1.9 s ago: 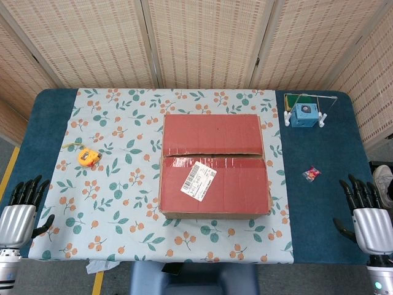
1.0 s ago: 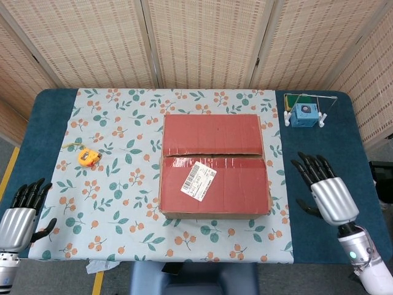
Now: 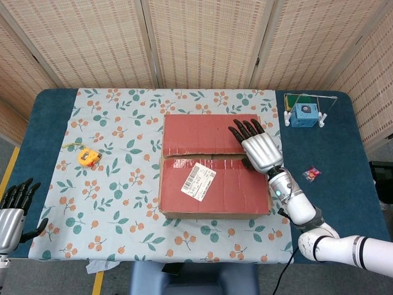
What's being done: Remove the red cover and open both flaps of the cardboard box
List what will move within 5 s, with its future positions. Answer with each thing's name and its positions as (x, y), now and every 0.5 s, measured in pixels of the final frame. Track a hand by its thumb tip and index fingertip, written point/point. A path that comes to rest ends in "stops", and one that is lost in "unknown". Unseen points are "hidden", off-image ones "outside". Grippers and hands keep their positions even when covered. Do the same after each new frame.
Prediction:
left robot hand: (47, 219)/(40, 183) (46, 219)/(39, 183) (45, 218)/(37, 183) (41, 218)/(32, 183) (41, 216)/(32, 181) (43, 216)/(35, 181) (45, 216)/(39, 182) (47, 216)/(41, 182) stops
right robot hand: (243, 160)/(229, 127) (242, 156)/(226, 120) (233, 135)/(222, 95) (231, 108)/(223, 69) (244, 85)/(241, 47) (241, 100)/(238, 62) (250, 145)/(246, 108) (246, 163)/(247, 144) (246, 167)/(241, 155) (250, 165)/(241, 155) (253, 176)/(242, 161)

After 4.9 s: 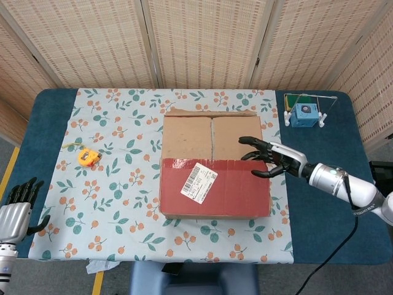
right robot hand: (252, 171)/(242, 159) (256, 192)/(243, 170) (265, 230)/(257, 204) (271, 242)/(262, 205) (254, 214)/(249, 187) (219, 192)/(218, 173) (206, 182)/(205, 164) (208, 175)/(209, 157) (204, 175)/(205, 157) (203, 174)/(204, 157) (215, 169)/(212, 152)

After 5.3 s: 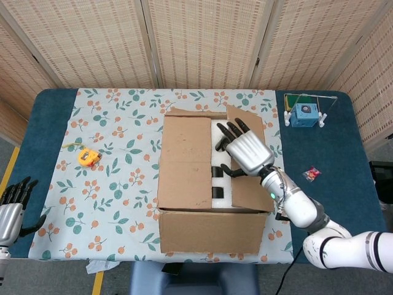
left robot hand: (45, 215)/(37, 181) (47, 216)/(40, 181) (50, 217)/(45, 182) (59, 214)/(56, 179) (90, 197)/(99, 173) (137, 189)/(151, 177) (188, 192)/(200, 188) (205, 181)/(214, 178) (211, 173)/(220, 167) (211, 171)/(218, 165) (211, 170)/(218, 165)
right robot hand: (222, 165)/(217, 149) (258, 160)/(266, 143) (300, 170)/(310, 154) (301, 183)/(305, 166) (308, 196)/(309, 176) (318, 200)/(319, 180) (327, 202)/(328, 182) (333, 203)/(334, 184) (338, 203)/(339, 184) (336, 203)/(336, 186) (336, 204)/(336, 186)

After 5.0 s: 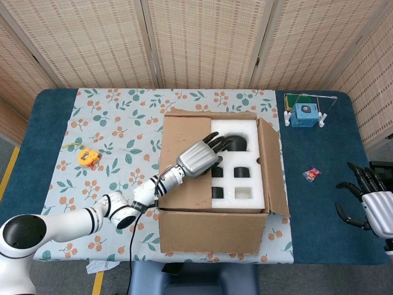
left robot hand: (211, 170)/(218, 165) (209, 169)/(217, 164) (208, 166)/(216, 159) (204, 161)/(212, 150) (196, 150)/(202, 138) (181, 138)/(187, 125) (159, 127)/(165, 113) (130, 120)/(137, 100) (104, 127)/(113, 106) (73, 179)/(78, 150) (34, 210)/(33, 181)
right robot hand: (336, 204)/(336, 186) (336, 205)/(335, 187) (336, 206)/(335, 189) (335, 208)/(335, 191) (336, 208)/(335, 190) (338, 209)/(337, 189) (339, 209)/(339, 188) (342, 208)/(342, 186) (341, 207)/(343, 183) (336, 204)/(339, 174) (333, 201)/(337, 170)

